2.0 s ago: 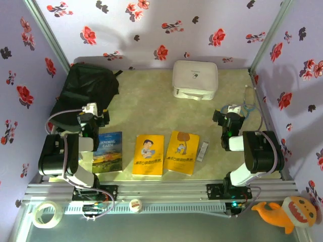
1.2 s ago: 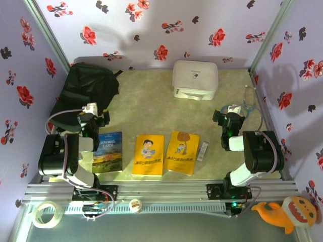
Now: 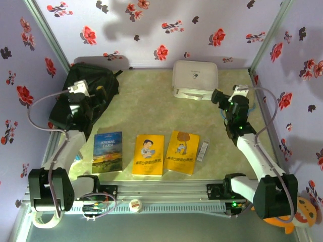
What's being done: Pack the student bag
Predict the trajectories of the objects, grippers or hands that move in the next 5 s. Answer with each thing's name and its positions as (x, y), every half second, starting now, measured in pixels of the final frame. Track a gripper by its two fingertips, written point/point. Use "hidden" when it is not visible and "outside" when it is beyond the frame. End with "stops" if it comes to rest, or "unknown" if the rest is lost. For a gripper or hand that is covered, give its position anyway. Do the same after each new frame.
black backpack: (85, 96) (85, 96) (93, 96) (106, 96) (119, 96) stops
robot's left gripper: (80, 93)/(99, 88) (81, 104)/(97, 95) (100, 106)/(112, 98) (136, 98)/(149, 93) (135, 92)/(148, 88) (141, 99)/(146, 97) (146, 102)/(149, 101) (148, 104)/(151, 103) (149, 104)/(151, 104) (148, 103)/(149, 103) (148, 103)/(148, 103)
robot's right gripper: (219, 90)/(237, 96) (192, 89)/(206, 95) (182, 90)/(195, 95) (183, 88)/(196, 94) (177, 87)/(190, 92) (163, 92)/(176, 96) (163, 92)/(175, 96) (163, 92)/(175, 96) (163, 92)/(175, 97) (163, 93)/(175, 97) (162, 95)/(174, 100)

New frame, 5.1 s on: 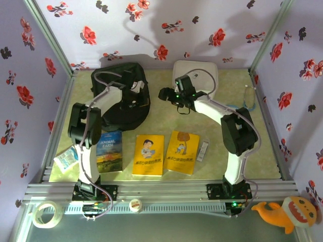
black backpack: (121, 96) (120, 97) (120, 97) (120, 94) (123, 92) (123, 92) (123, 92) (123, 92) (127, 91) (130, 91) (131, 91)
robot's left gripper: (147, 103)/(147, 103) (142, 106)/(142, 106) (142, 106)/(142, 106) (137, 112)/(137, 112) (132, 117)/(132, 117) (136, 114)/(136, 114) (136, 114)/(136, 114) (135, 115)/(135, 115) (123, 119)/(123, 119) (134, 114)/(134, 114) (141, 112)/(141, 112)
robot's right gripper: (161, 96)/(172, 100) (145, 92)/(154, 96) (144, 94)/(146, 95) (146, 89)/(147, 90) (146, 86)/(151, 88) (147, 99)/(156, 105) (142, 105)/(149, 111) (144, 104)/(147, 106) (155, 99)/(158, 100) (154, 98)/(164, 105) (149, 105)/(159, 113)

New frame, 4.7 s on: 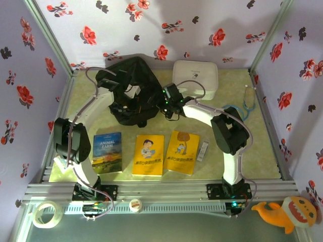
robot's left gripper: (138, 112)/(138, 112) (141, 112)/(141, 112) (132, 117)/(132, 117) (126, 118)/(126, 118) (124, 120)/(124, 120) (123, 120)/(123, 120) (135, 118)/(135, 118) (140, 115)/(140, 115) (133, 121)/(133, 121) (130, 123)/(130, 123) (130, 120)/(130, 120)
robot's right gripper: (151, 103)/(162, 112) (150, 107)/(157, 112) (153, 108)/(157, 111) (153, 108)/(156, 111) (154, 110)/(156, 111) (154, 109)/(156, 110) (155, 102)/(163, 109) (154, 107)/(161, 114) (159, 110)/(160, 111) stops

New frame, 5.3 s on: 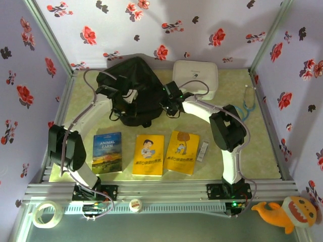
robot's left gripper: (133, 115)/(133, 115) (140, 114)/(140, 114) (137, 119)/(137, 119) (132, 122)/(132, 122) (131, 120)/(131, 120) (127, 120)/(127, 120) (118, 112)/(118, 112) (112, 107)/(112, 107) (101, 109)/(111, 106) (117, 135)/(132, 131) (121, 138)/(137, 132)
robot's right gripper: (161, 105)/(166, 109) (151, 107)/(158, 115) (155, 111)/(157, 113) (156, 112)/(157, 113) (157, 112)/(157, 112) (159, 109)/(160, 110) (161, 109)/(161, 109) (154, 105)/(156, 107) (155, 103)/(165, 107) (154, 137)/(165, 134) (157, 139)/(168, 135)

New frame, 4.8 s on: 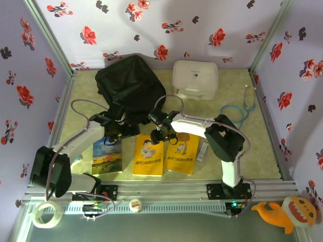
yellow book with reading boy cover: (148, 155) (150, 145) (150, 145) (150, 145) (152, 142) (154, 139) (156, 128) (143, 86) (137, 69) (136, 66) (140, 72)
robot's left gripper: (120, 137)/(137, 132) (125, 138)/(140, 133) (132, 144)/(144, 141) (136, 146)/(144, 144) (142, 142)/(147, 140) (149, 141)/(151, 139) (151, 129)/(152, 128) (138, 89)/(139, 88) (134, 74)/(134, 73) (132, 69)/(133, 68) (131, 73)/(132, 70)
robot's right gripper: (157, 141)/(167, 137) (160, 130)/(170, 127) (160, 134)/(167, 134) (162, 139)/(166, 139) (163, 136)/(168, 137) (163, 135)/(168, 136) (167, 119)/(179, 121) (167, 96)/(177, 104) (154, 81)/(158, 93) (148, 74)/(148, 86) (148, 76)/(148, 77)

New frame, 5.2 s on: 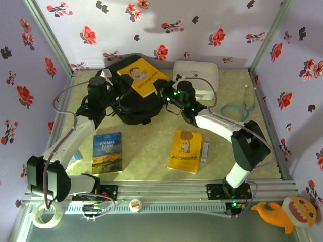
yellow book with reading boy cover: (143, 77) (169, 92) (177, 97) (177, 99) (176, 99) (176, 99) (176, 100) (177, 99) (179, 92) (180, 95) (170, 102)
robot's left gripper: (127, 85)/(132, 77) (120, 103)/(137, 103) (132, 104)/(143, 113) (138, 106)/(143, 112) (137, 104)/(142, 110) (138, 102)/(142, 111) (135, 105)/(137, 110) (135, 101)/(136, 101) (132, 89)/(133, 89) (133, 89)/(133, 89) (130, 83)/(131, 83)
robot's right gripper: (153, 82)/(153, 83) (175, 95)/(176, 96) (182, 100)/(184, 101) (182, 101)/(183, 103) (181, 101)/(182, 103) (181, 101)/(182, 102) (181, 101)/(182, 102) (185, 101)/(186, 102) (187, 98)/(188, 99) (190, 98)/(191, 100) (172, 102)/(173, 103)

